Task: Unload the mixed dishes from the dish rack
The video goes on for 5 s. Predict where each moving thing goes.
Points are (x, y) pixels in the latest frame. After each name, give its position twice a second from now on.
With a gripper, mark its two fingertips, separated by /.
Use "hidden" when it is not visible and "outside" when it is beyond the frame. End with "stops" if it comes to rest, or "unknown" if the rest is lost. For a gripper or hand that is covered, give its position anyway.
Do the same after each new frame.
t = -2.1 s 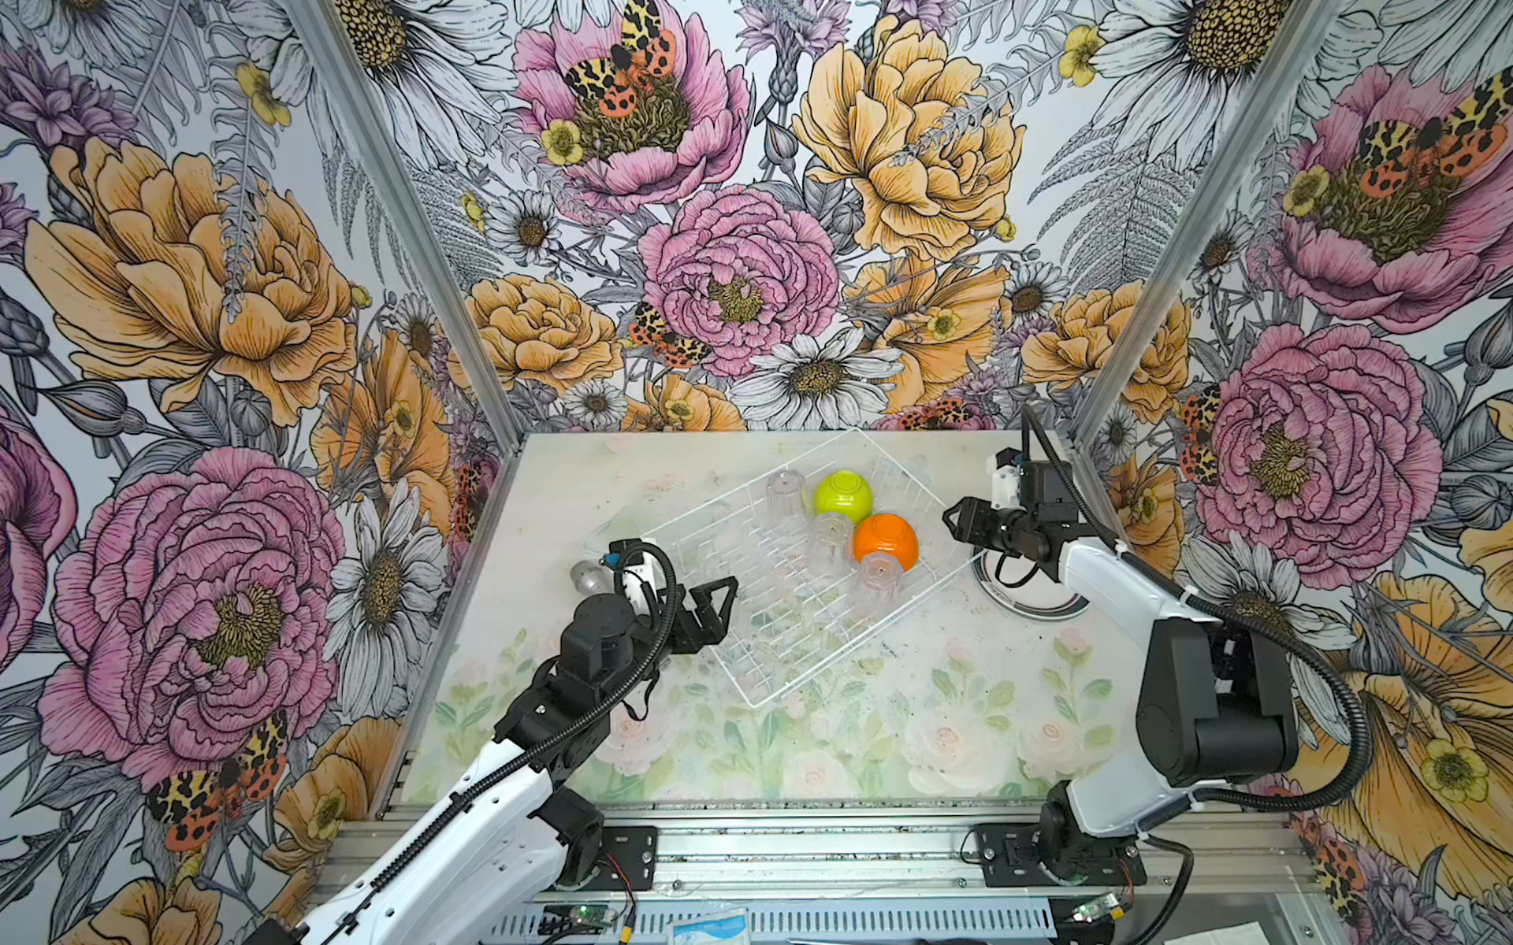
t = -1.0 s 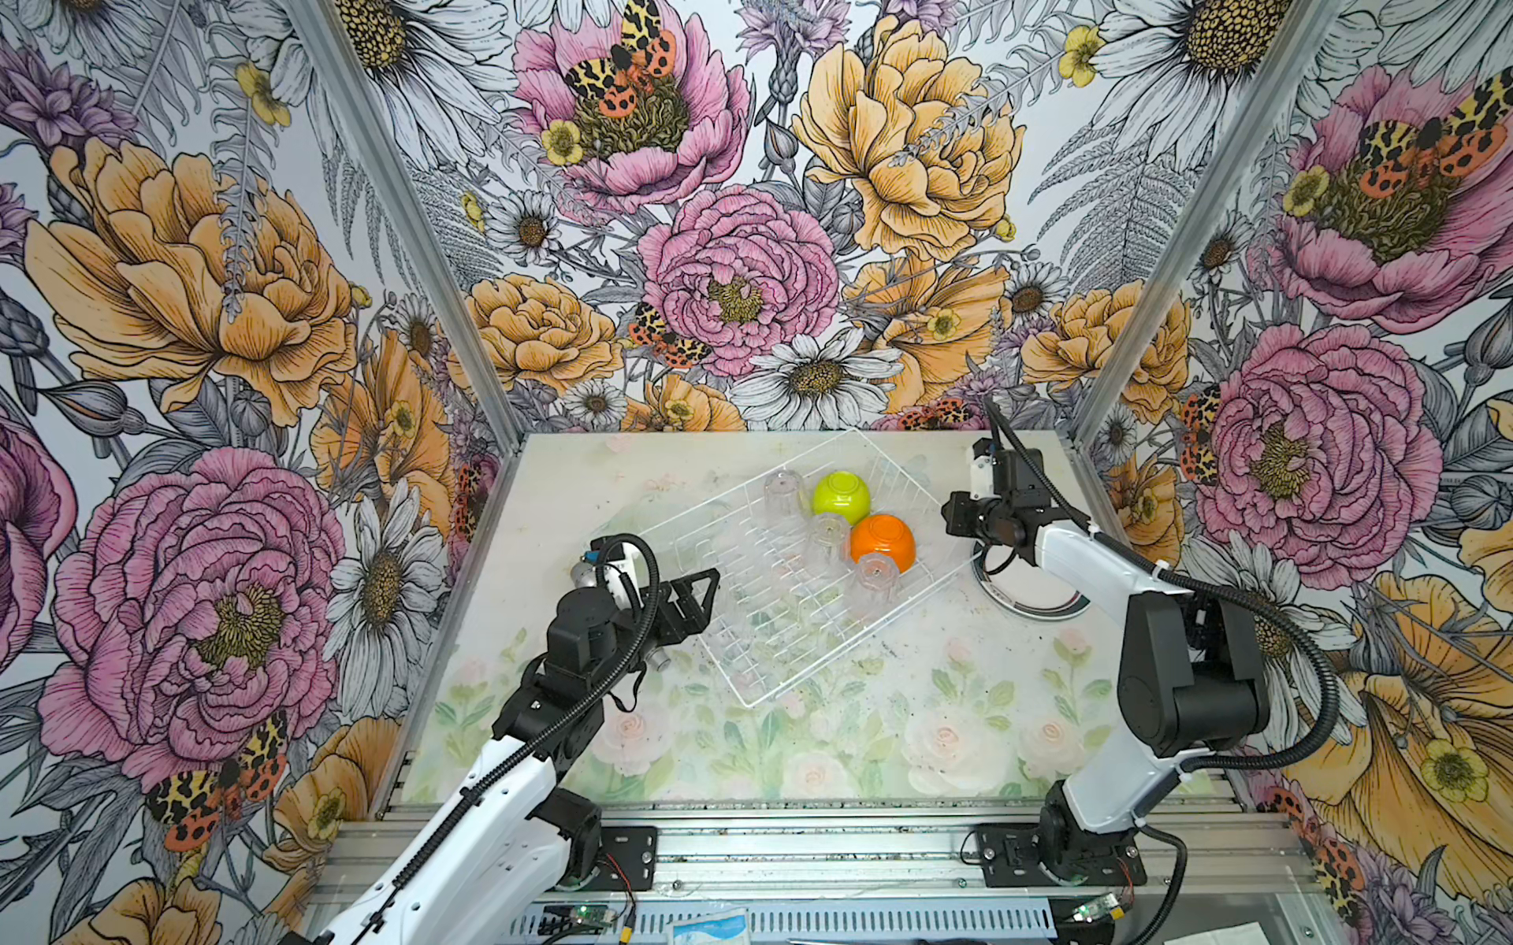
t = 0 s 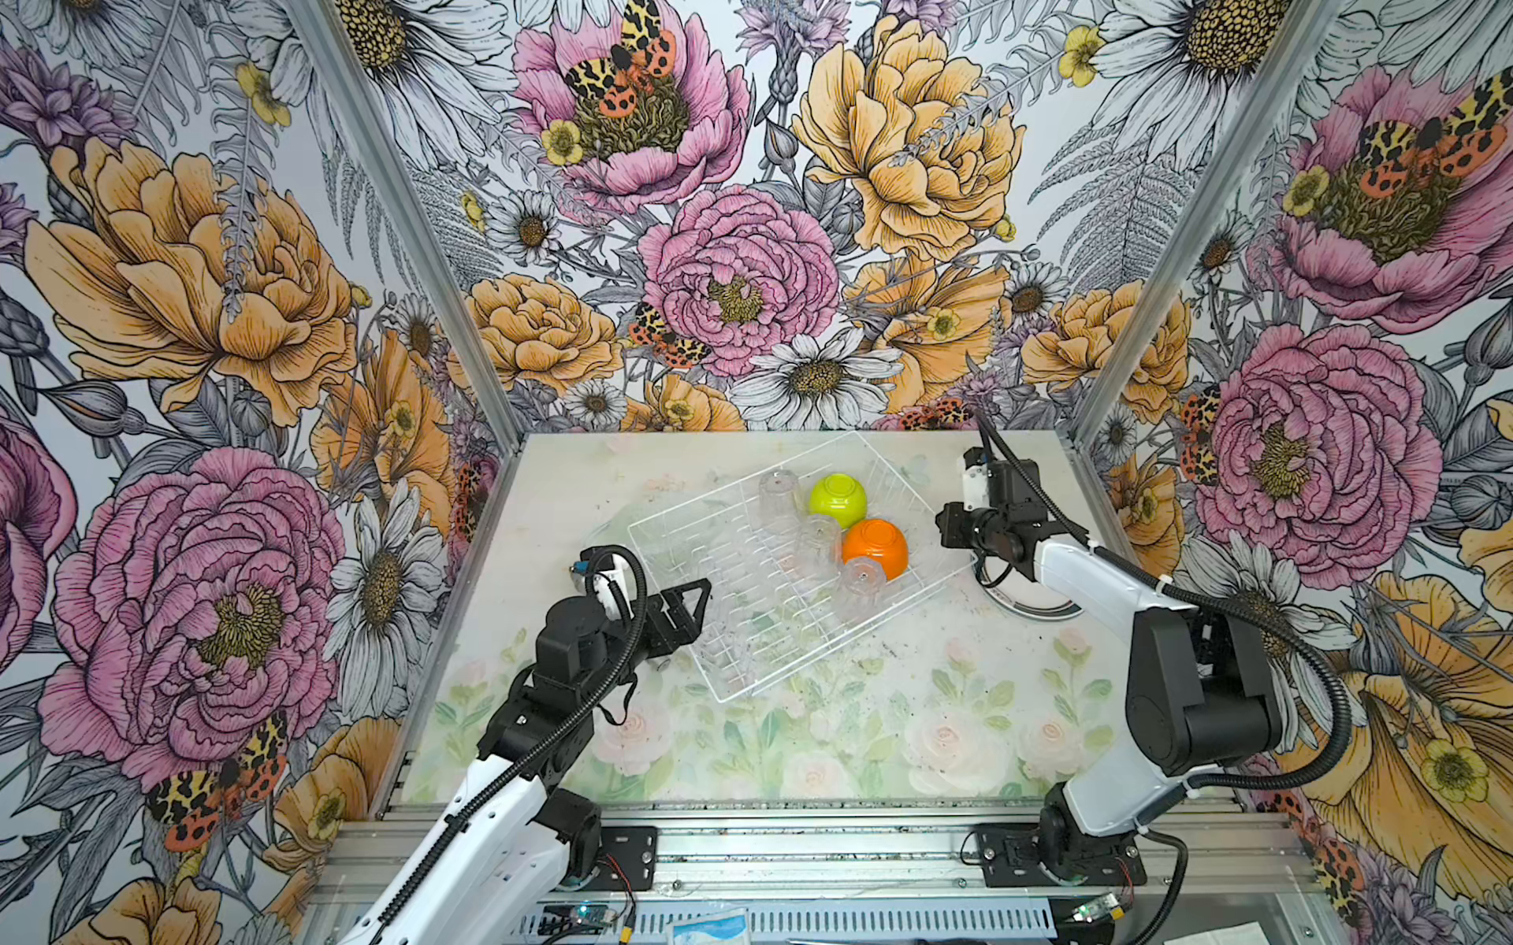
lime green bowl: (835, 501) (839, 515) (856, 536) stops
orange bowl: (875, 550) (860, 572) (865, 598) stops
clear cup: (858, 591) (827, 605) (818, 624) (818, 624) (818, 624) (818, 624) hidden hidden (775, 593) (759, 550) (790, 524)
left gripper: (709, 581)/(697, 636) (709, 581)/(697, 636) (728, 579)/(712, 628) (781, 600)/(755, 650) (815, 624)/(788, 666) (849, 625)/(827, 663) (852, 624)/(838, 661) (842, 622)/(830, 658) (805, 584)/(792, 627) (780, 527)/(759, 572) (813, 506)/(783, 546)
right gripper: (936, 517)/(943, 543) (922, 562)/(929, 588) (920, 605)/(927, 633) (908, 599)/(923, 631) (905, 583)/(928, 619) (919, 577)/(946, 613) (954, 595)/(969, 625) (958, 583)/(978, 615) (942, 564)/(971, 601) (901, 574)/(929, 617) (872, 560)/(905, 605)

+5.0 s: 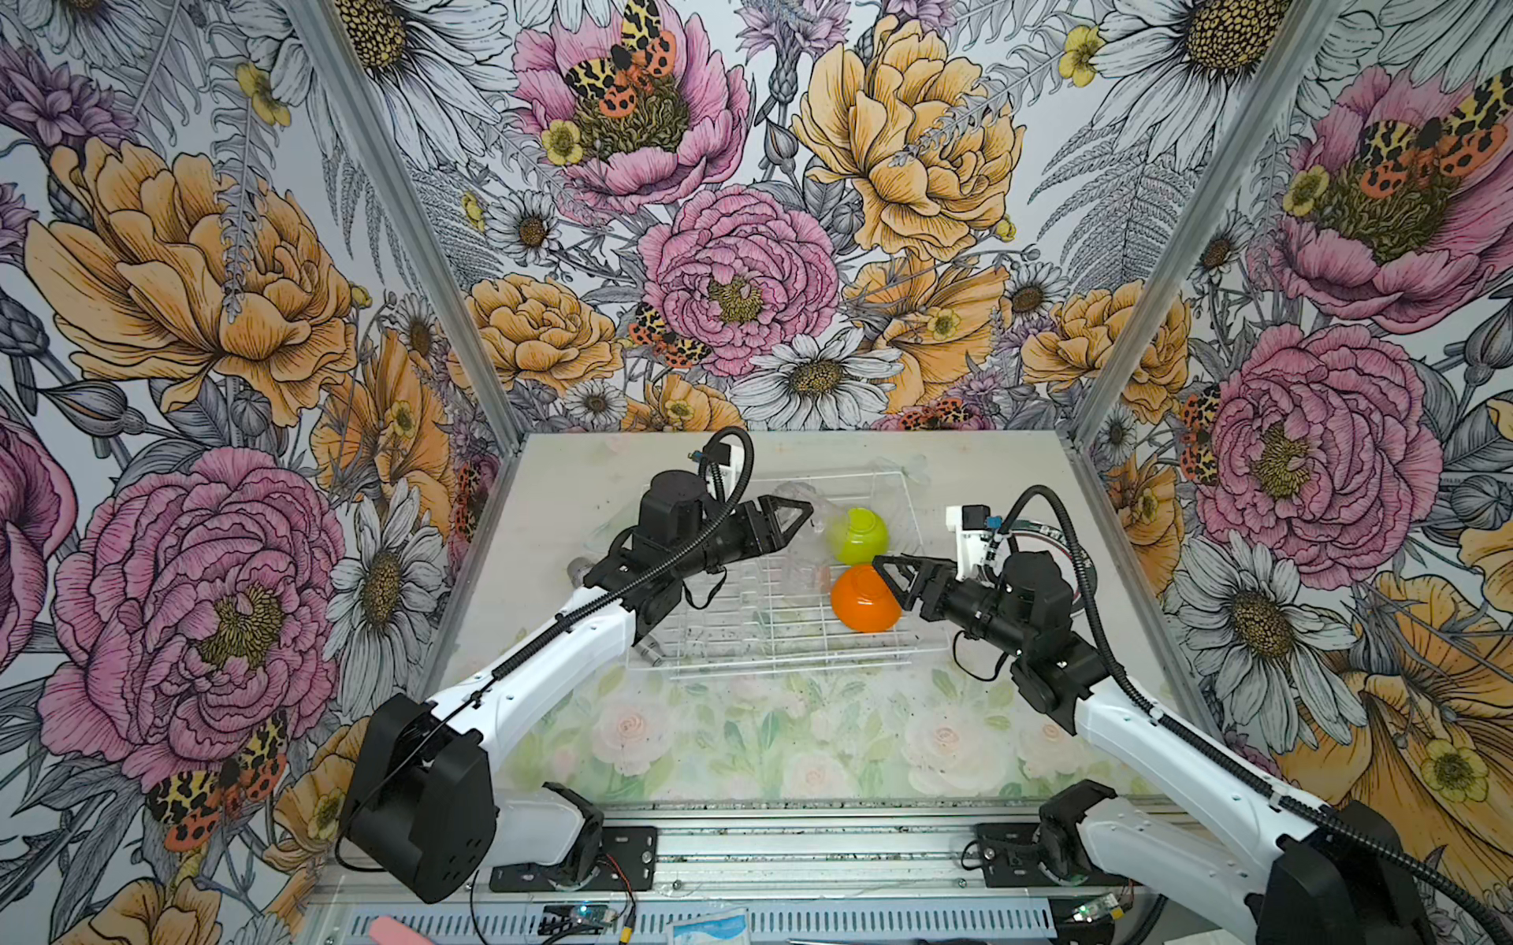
clear cup: (790, 524) (816, 514) (837, 505) (847, 504) (856, 506) (889, 516) (970, 534) (969, 548) (953, 542) stops
left gripper: (813, 506)/(783, 546) (830, 501)/(796, 540) (839, 495)/(805, 533) (837, 488)/(804, 528) (841, 497)/(803, 537) (832, 506)/(800, 546) (834, 529)/(803, 571) (829, 534)/(800, 578) (822, 536)/(793, 582) stops
right gripper: (872, 560)/(905, 605) (846, 545)/(880, 590) (828, 534)/(863, 578) (824, 531)/(856, 573) (839, 527)/(862, 567) (877, 527)/(890, 569) (954, 542)/(949, 581) (947, 536)/(938, 568) (930, 524)/(924, 556) (920, 510)/(917, 546) (917, 517)/(917, 550)

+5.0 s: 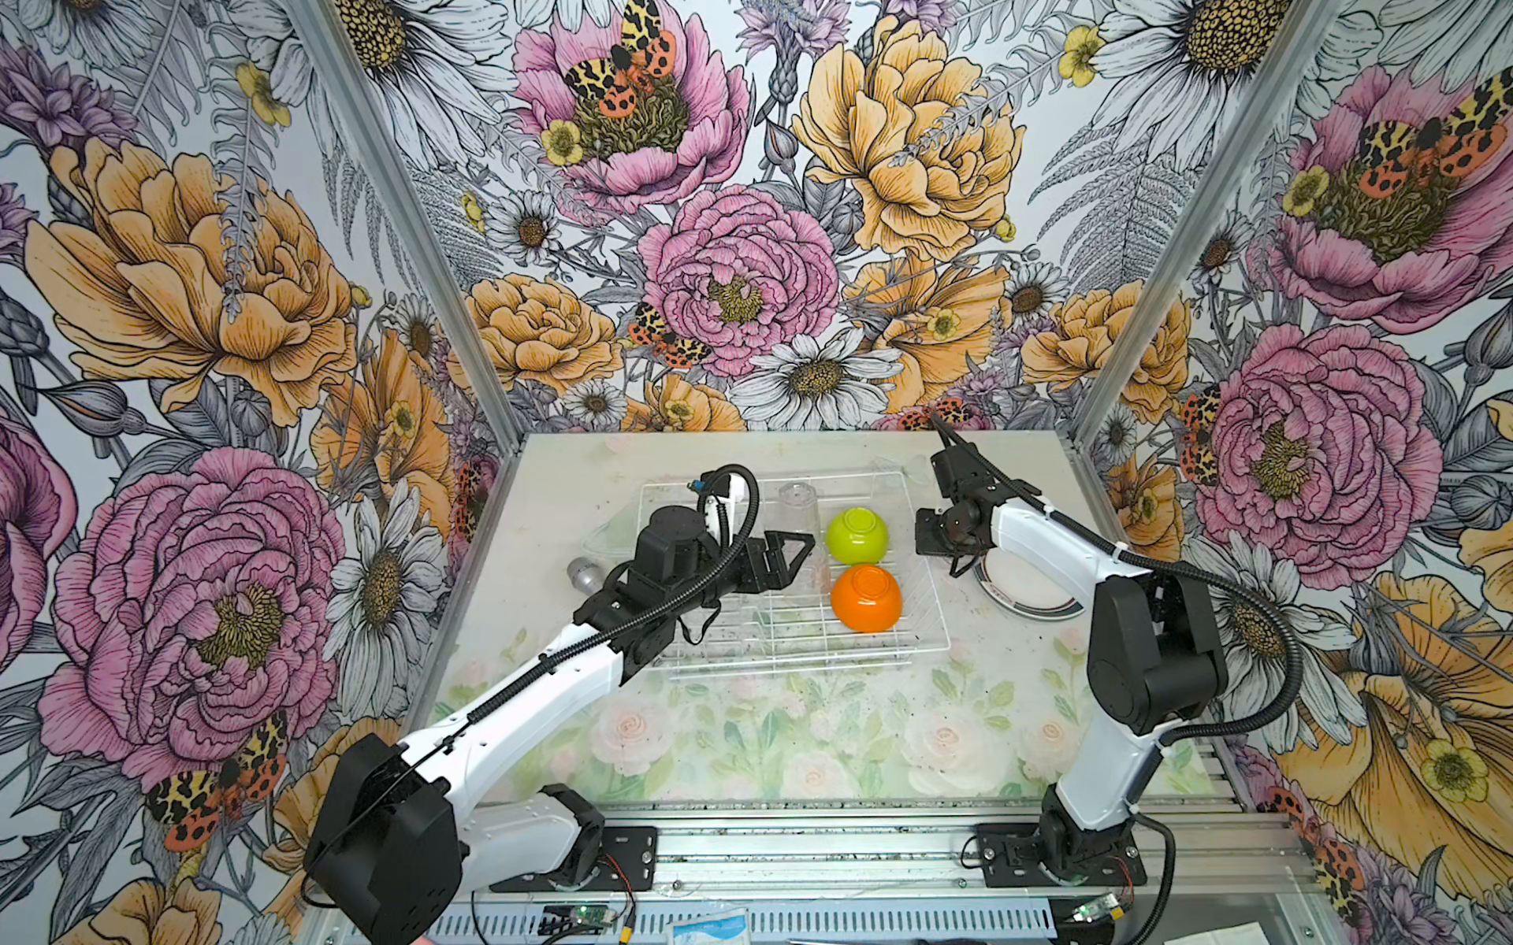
clear cup: (804, 562) (802, 562) (801, 562) (801, 562) (801, 562) hidden hidden (799, 553) (827, 541) (860, 524) (861, 512)
left gripper: (816, 539)/(787, 586) (811, 537)/(785, 584) (809, 534)/(783, 581) (813, 544)/(789, 585) (840, 555)/(821, 590) (844, 553)/(834, 588) (838, 555)/(829, 588) (827, 546)/(817, 579) (841, 524)/(824, 557) (870, 510)/(839, 543) (870, 505)/(835, 538)
right gripper: (917, 517)/(917, 550) (919, 507)/(919, 544) (930, 483)/(928, 519) (913, 531)/(931, 568) (917, 546)/(936, 591) (920, 546)/(939, 591) (924, 546)/(938, 591) (917, 551)/(933, 594) (882, 561)/(906, 605) (844, 557)/(872, 604) (839, 545)/(870, 594)

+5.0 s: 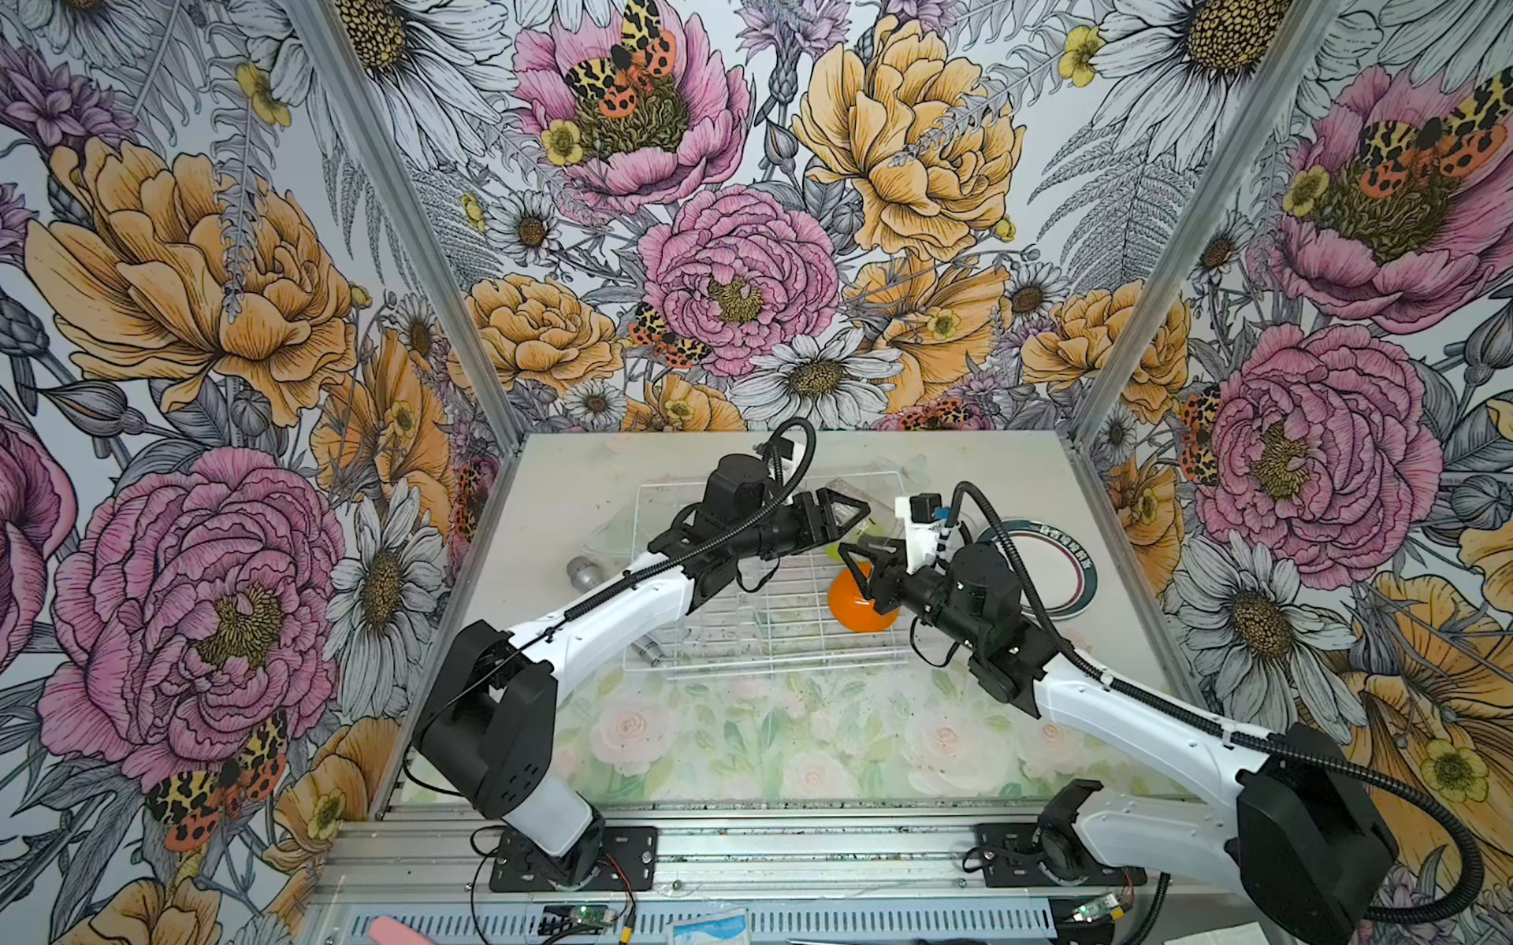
clear cup: (860, 513) (865, 508) (886, 512) (948, 523) (1000, 541) (983, 568) (962, 581) stops
left gripper: (870, 506)/(835, 539) (870, 491)/(835, 529) (862, 494)/(828, 532) (845, 500)/(814, 541) (835, 510)/(806, 555) (831, 522)/(804, 565) stops
right gripper: (839, 546)/(870, 595) (839, 536)/(865, 579) (861, 538)/(880, 579) (925, 544)/(923, 585) (979, 558)/(960, 598) (965, 566)/(950, 599) (946, 567)/(934, 598) (943, 565)/(938, 598) (941, 567)/(939, 602) (938, 561)/(936, 598) (941, 549)/(939, 587)

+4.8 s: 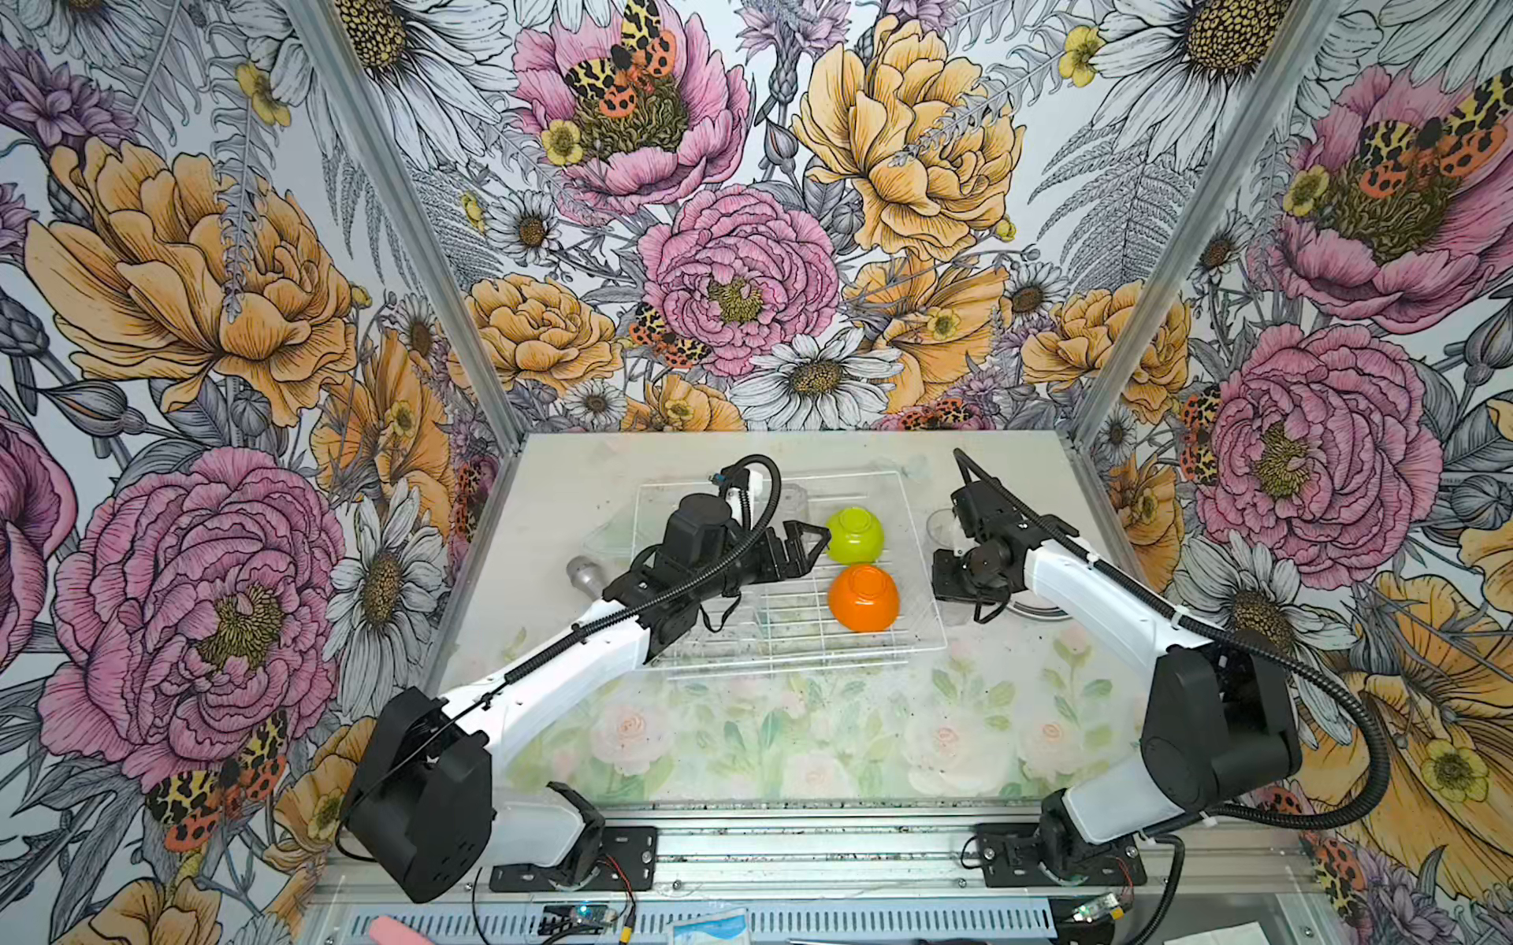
left gripper: (830, 529)/(806, 572) (830, 524)/(811, 565) (826, 513)/(814, 552) (823, 501)/(817, 539) (823, 498)/(818, 536) (819, 493)/(814, 529) (816, 495)/(811, 531) (810, 493)/(804, 530) (792, 466)/(773, 503) (784, 467)/(755, 510) (781, 472)/(748, 520)
right gripper: (936, 558)/(934, 595) (948, 536)/(946, 574) (938, 570)/(949, 615) (929, 603)/(952, 656) (928, 616)/(954, 671) (923, 625)/(953, 679) (922, 628)/(952, 682) (919, 628)/(947, 679) (872, 595)/(899, 643) (811, 549)/(841, 598) (793, 516)/(824, 569)

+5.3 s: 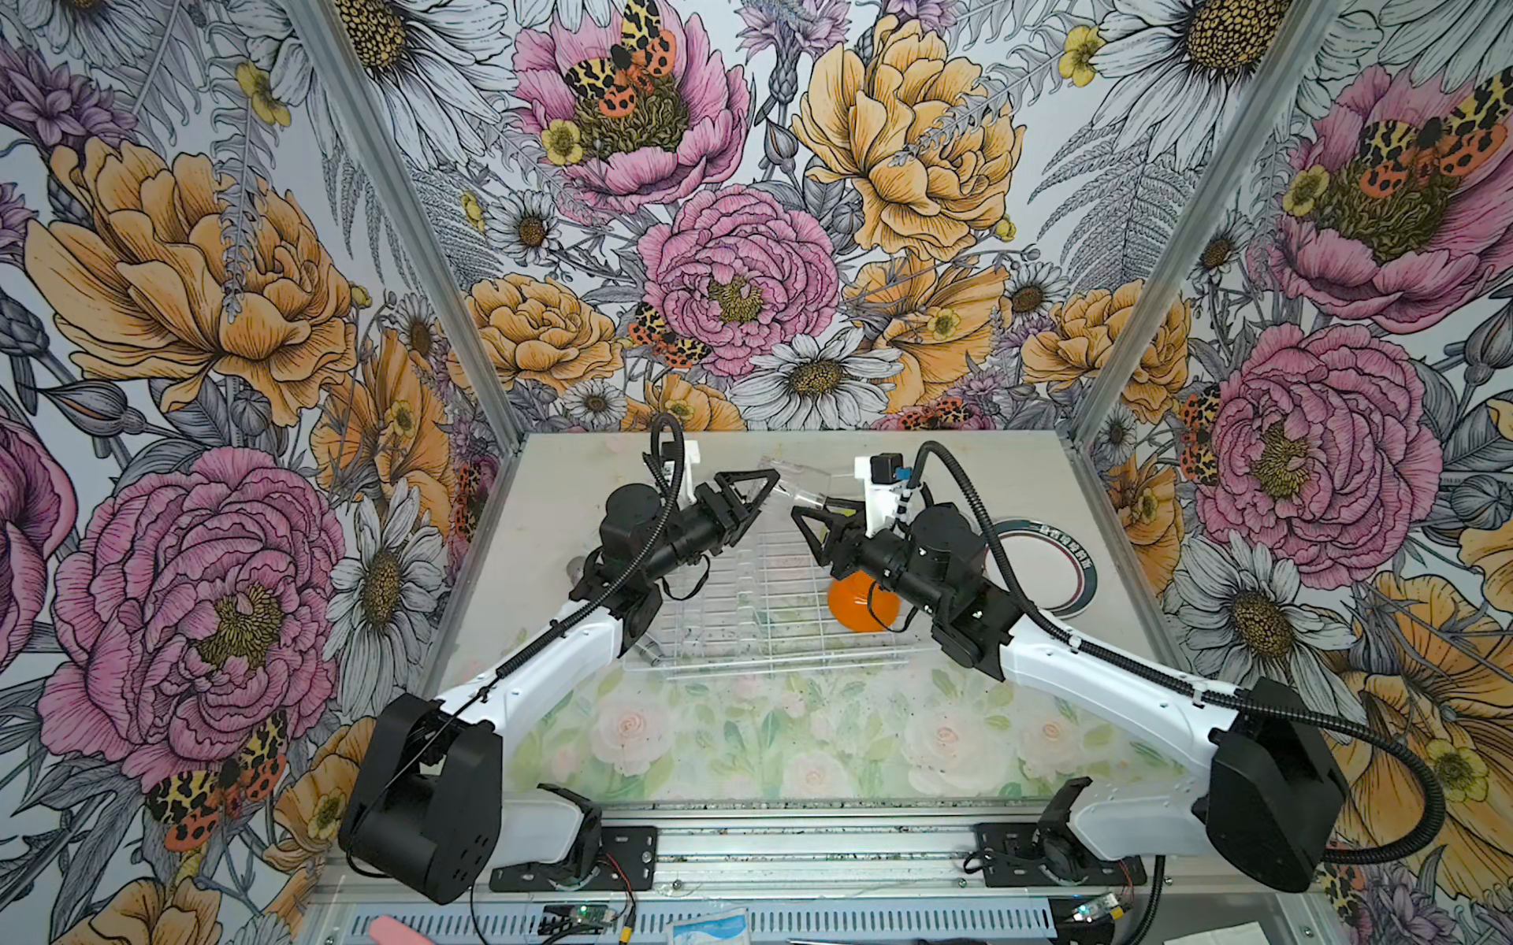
clear cup: (797, 484) (797, 480) (811, 475) (825, 484) (936, 496) (982, 532) (990, 518) (979, 482) (967, 477) stops
left gripper: (778, 472)/(747, 520) (775, 468)/(742, 534) (778, 470)/(740, 546) (775, 472)/(738, 546) (779, 494)/(743, 551) (789, 512)/(756, 558) stops
right gripper: (792, 508)/(823, 562) (778, 501)/(809, 550) (792, 491)/(813, 541) (813, 498)/(827, 546) (921, 505)/(910, 552) (970, 528)/(952, 567) (984, 498)/(969, 529) (974, 456)/(958, 487) (963, 452)/(950, 483) stops

